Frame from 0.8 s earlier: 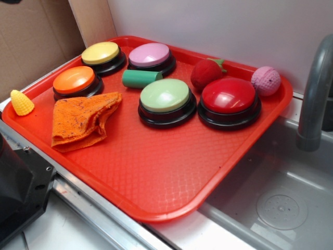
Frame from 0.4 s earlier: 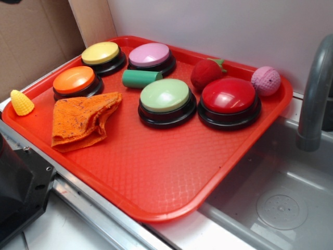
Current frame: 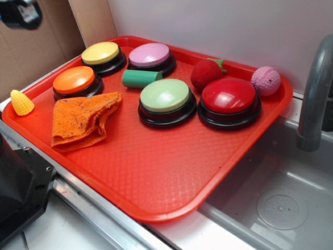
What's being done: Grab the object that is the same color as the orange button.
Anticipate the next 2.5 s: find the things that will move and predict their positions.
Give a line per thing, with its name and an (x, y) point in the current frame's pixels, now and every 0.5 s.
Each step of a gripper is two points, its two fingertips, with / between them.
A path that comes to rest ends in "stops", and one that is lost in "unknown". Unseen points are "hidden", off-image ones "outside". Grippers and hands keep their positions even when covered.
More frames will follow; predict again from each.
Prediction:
robot's right gripper: outside/(33, 29) (24, 71)/(64, 68) (35, 107)/(74, 103) (48, 124)/(86, 120) (60, 128)/(86, 125) (68, 125)/(80, 124)

